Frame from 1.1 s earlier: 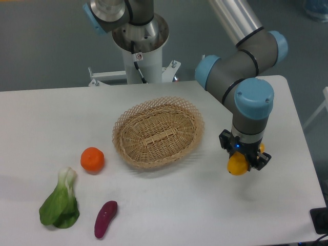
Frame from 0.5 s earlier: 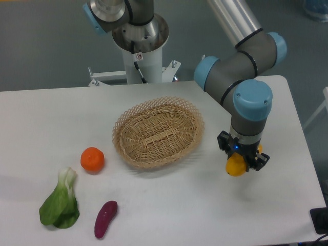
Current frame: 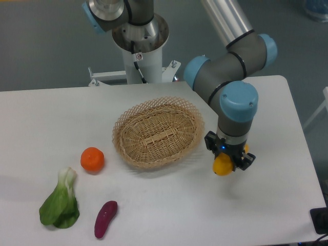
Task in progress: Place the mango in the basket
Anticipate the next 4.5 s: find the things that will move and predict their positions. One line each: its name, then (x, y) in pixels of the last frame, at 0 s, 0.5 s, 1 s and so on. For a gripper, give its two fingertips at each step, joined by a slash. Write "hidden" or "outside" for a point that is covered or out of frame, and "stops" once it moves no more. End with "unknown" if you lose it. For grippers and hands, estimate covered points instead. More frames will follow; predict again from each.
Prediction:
yellow mango: (230, 159) (205, 147) (166, 135) (152, 132) (146, 129) (138, 139) (141, 140) stops
gripper: (232, 167)/(218, 159) (208, 152)/(194, 143) (166, 141)/(155, 131) (150, 140)/(139, 129) (147, 136)/(136, 126) (148, 138)/(135, 125) (151, 143)/(133, 125) (166, 144)/(145, 129) (196, 143)/(172, 128) (227, 150)/(202, 134)

